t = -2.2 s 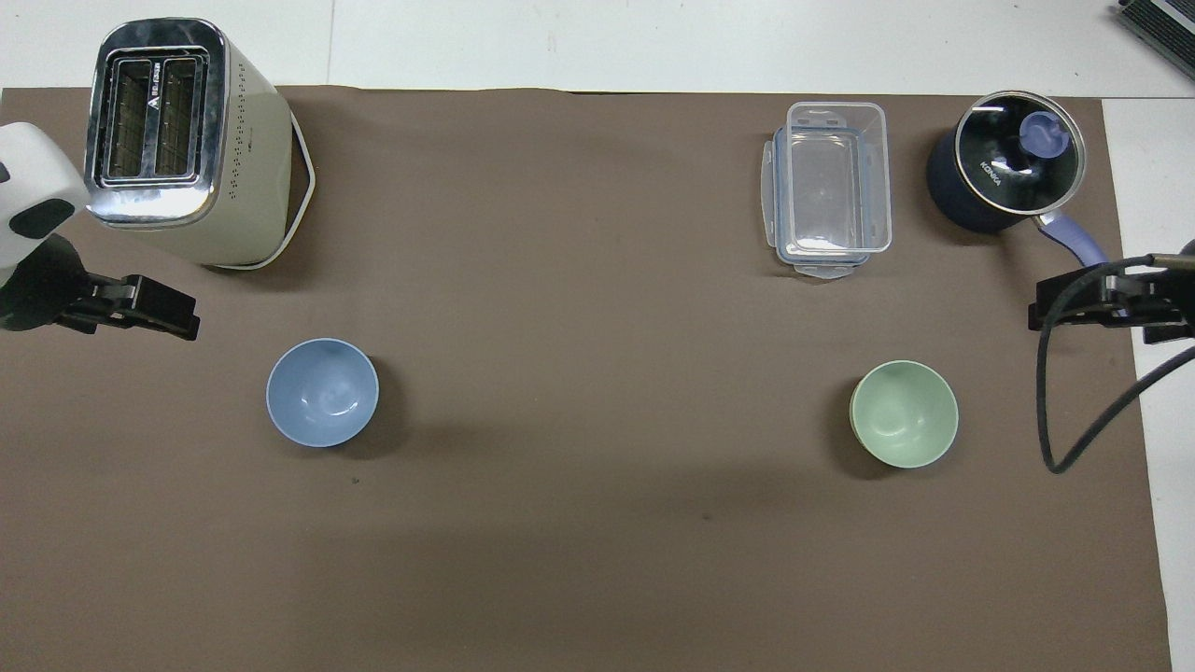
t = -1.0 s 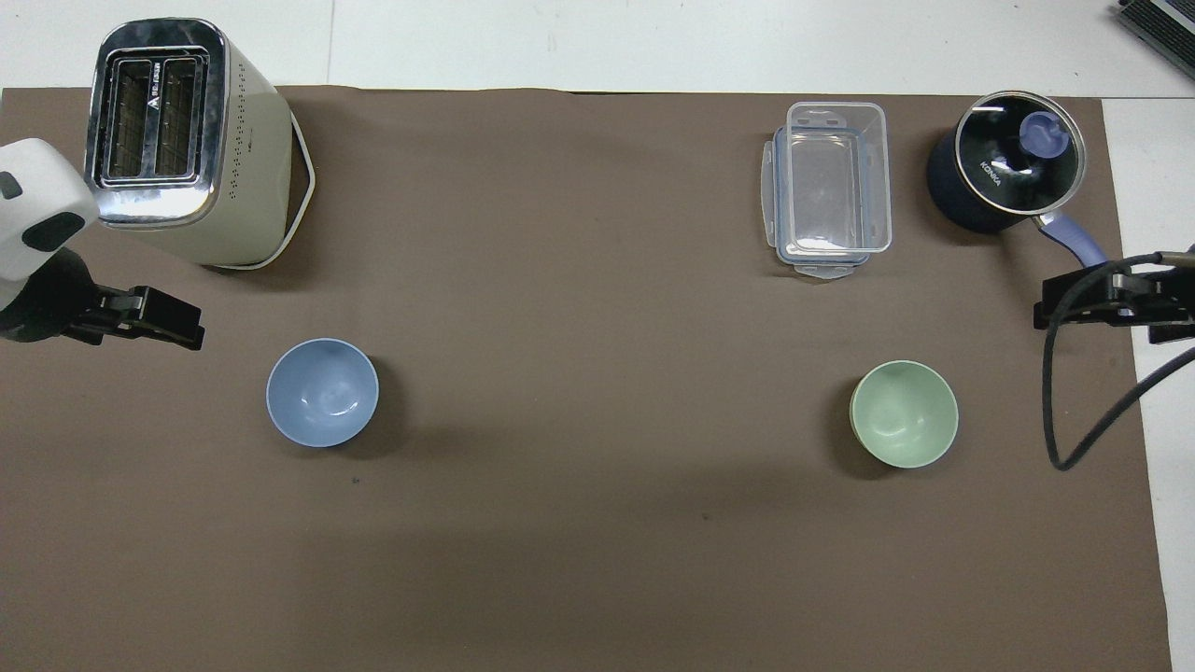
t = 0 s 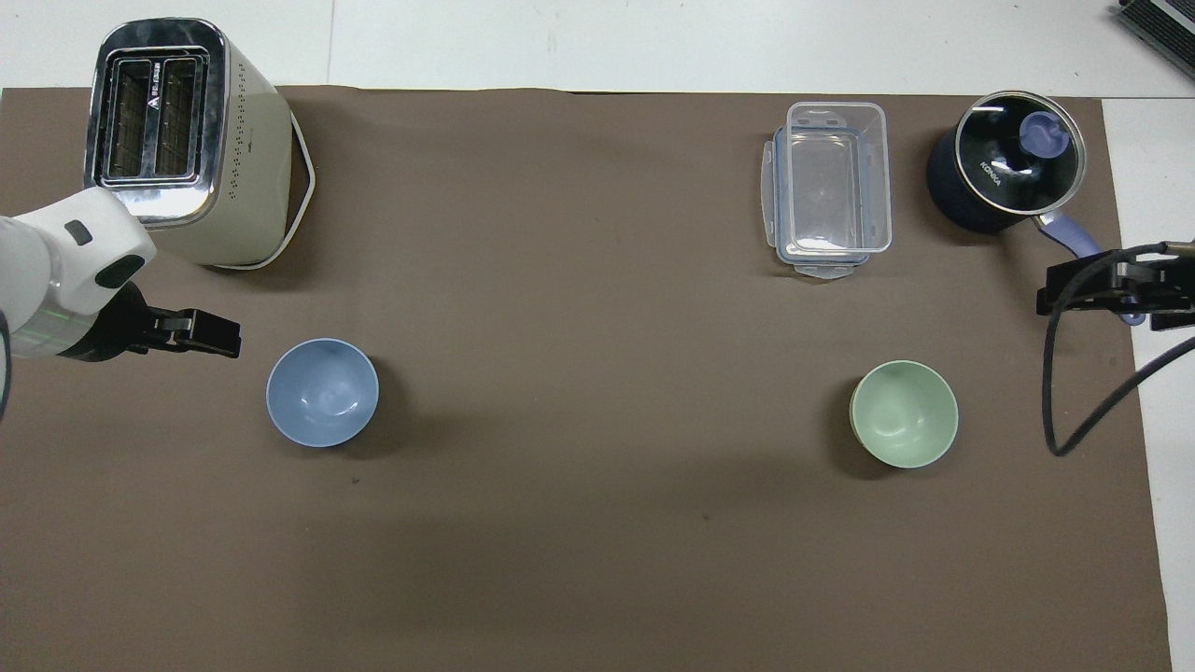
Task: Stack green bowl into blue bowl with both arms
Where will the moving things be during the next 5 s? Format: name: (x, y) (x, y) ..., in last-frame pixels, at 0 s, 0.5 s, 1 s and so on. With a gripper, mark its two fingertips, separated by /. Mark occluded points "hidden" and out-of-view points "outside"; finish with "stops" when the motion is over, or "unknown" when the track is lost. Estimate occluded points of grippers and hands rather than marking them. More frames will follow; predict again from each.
blue bowl: (321, 392) (321, 392) (321, 392) (323, 392) (331, 381) (350, 373) (433, 397) (525, 442) (562, 474) stops
robot's left gripper: (229, 344)/(144, 342) (274, 359)/(200, 359) (296, 370)/(228, 370) (316, 378)/(265, 379) (295, 377)/(292, 377) (283, 362)/(280, 362) (394, 386)/(390, 385) (491, 436)/(488, 435) (528, 455)/(521, 453) (509, 417)/(452, 409) (387, 347)/(315, 349)
robot's right gripper: (1155, 316)/(1046, 302) (1154, 317)/(1045, 302) (1152, 318)/(1044, 304) (1152, 319)/(1043, 305) (1152, 319)/(1044, 305) (1151, 322)/(1043, 308) (1153, 323)/(1044, 308) (1152, 323)/(1044, 309) (1151, 323)/(1043, 309) (1151, 323)/(1043, 309) (1121, 331)/(1022, 319)

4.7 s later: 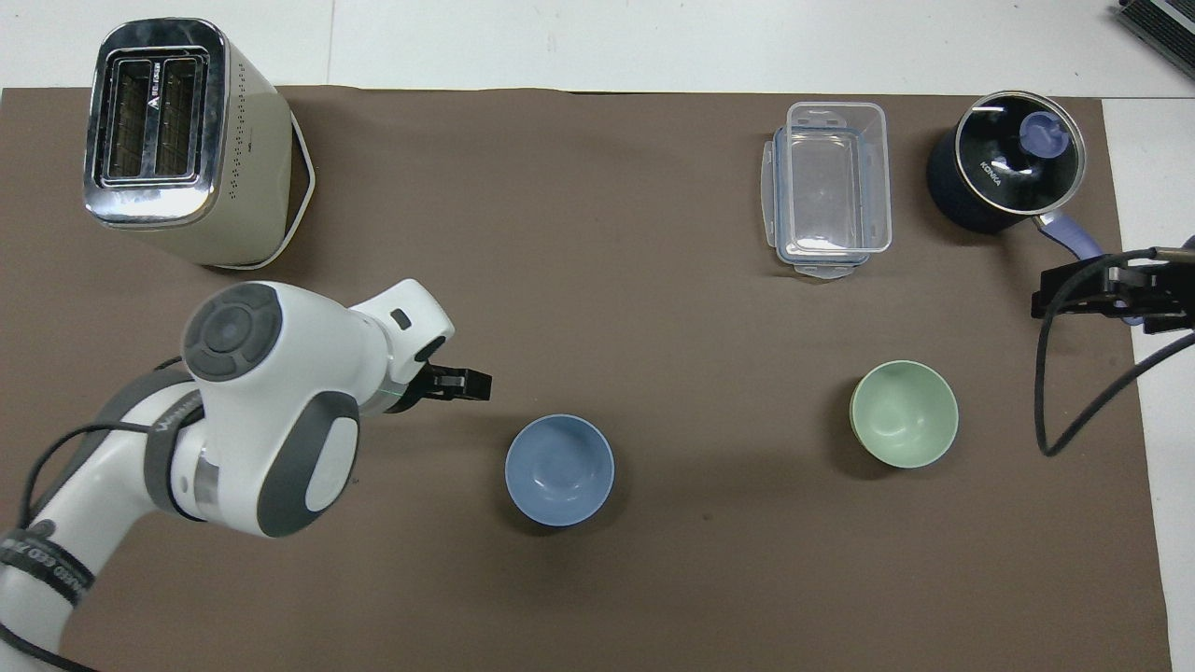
green bowl: (904, 414) (904, 414) (904, 414) (904, 414) (904, 414) (898, 409) (844, 419) (706, 450) (596, 476) (567, 483) (565, 475)
robot's left gripper: (474, 386)/(405, 382) (326, 332)/(252, 332) (208, 322)/(122, 319) (164, 323)/(67, 322) stops
robot's right gripper: (1147, 319)/(1040, 305) (1099, 341)/(1008, 334) (1020, 381)/(946, 377) (985, 404)/(916, 400) (969, 406)/(914, 405) (942, 410)/(936, 410) (897, 414)/(894, 414) (763, 443)/(759, 444) (641, 471)/(637, 471) (623, 481)/(620, 481) (621, 474)/(617, 474)

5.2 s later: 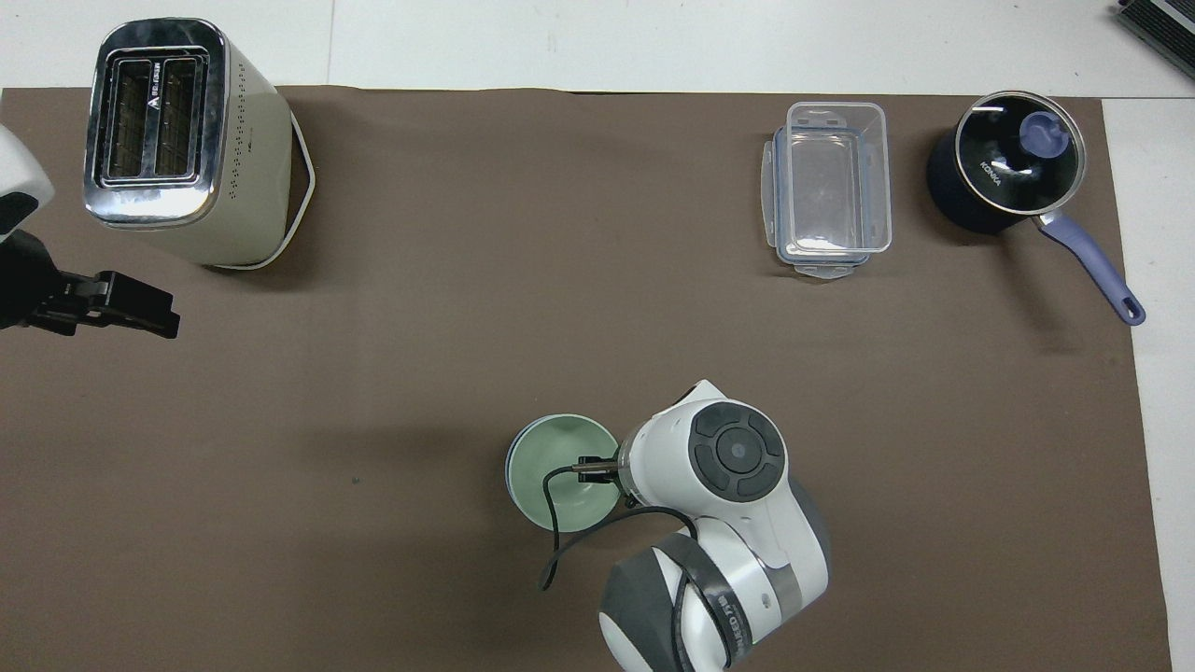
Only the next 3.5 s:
robot's right gripper: (620, 473)/(617, 473) (615, 469)/(610, 469) (616, 463)/(593, 462) (738, 426)/(663, 420) (900, 350)/(815, 343) (1066, 312)/(965, 293) (1116, 292)/(1009, 270) (1118, 299)/(1011, 276)

